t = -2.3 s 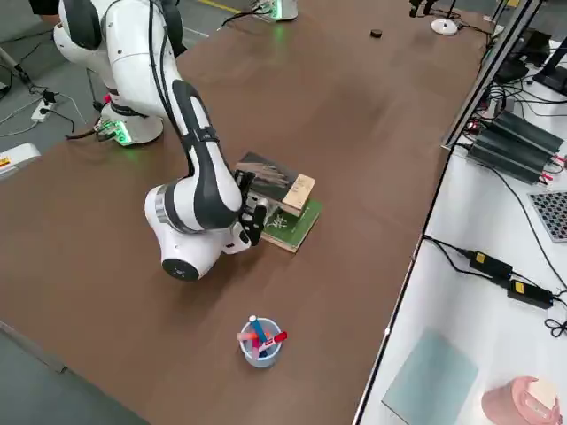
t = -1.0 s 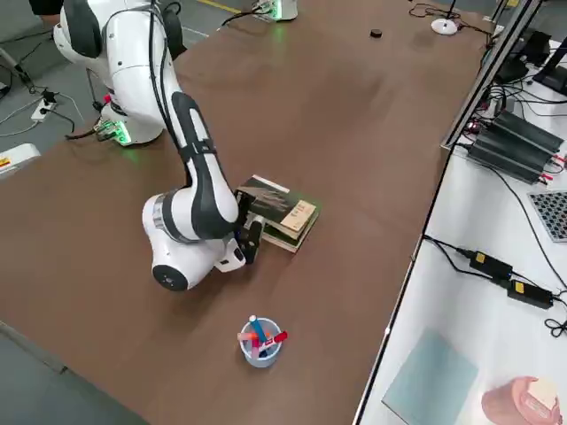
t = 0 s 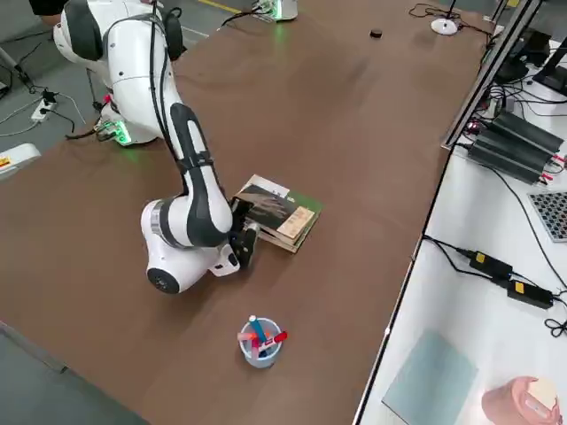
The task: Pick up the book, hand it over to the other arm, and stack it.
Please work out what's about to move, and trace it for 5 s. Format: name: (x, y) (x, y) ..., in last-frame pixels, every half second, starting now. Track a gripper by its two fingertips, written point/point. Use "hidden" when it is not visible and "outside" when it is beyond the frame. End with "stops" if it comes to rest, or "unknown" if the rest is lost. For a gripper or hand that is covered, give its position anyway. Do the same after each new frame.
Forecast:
robot's right gripper: (251, 208)/(252, 204) (254, 209)/(255, 204) (259, 204)/(260, 200) (260, 204)/(261, 199) (257, 207)/(259, 198) (254, 215)/(258, 195) (249, 224)/(255, 197) (244, 228)/(251, 201) (236, 226)/(245, 196) (248, 221)/(260, 189) (267, 217)/(282, 186)

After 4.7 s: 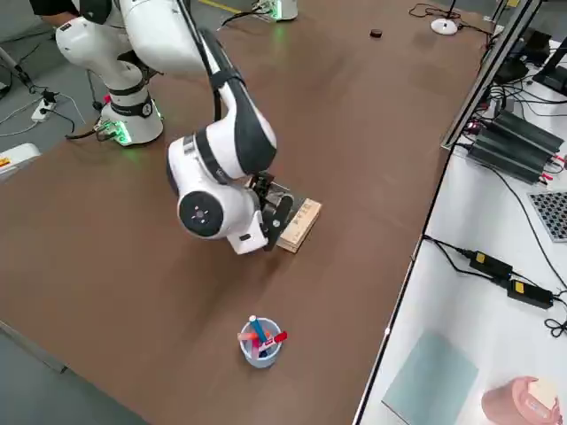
robot's right gripper: (256, 219)/(269, 187) (274, 213)/(291, 183) (294, 195)/(314, 167) (305, 169)/(326, 145) (307, 148)/(327, 125) (298, 132)/(318, 110) (294, 106)/(314, 86) (298, 93)/(318, 75) (300, 74)/(321, 57) (298, 58)/(319, 41) (297, 60)/(318, 43)

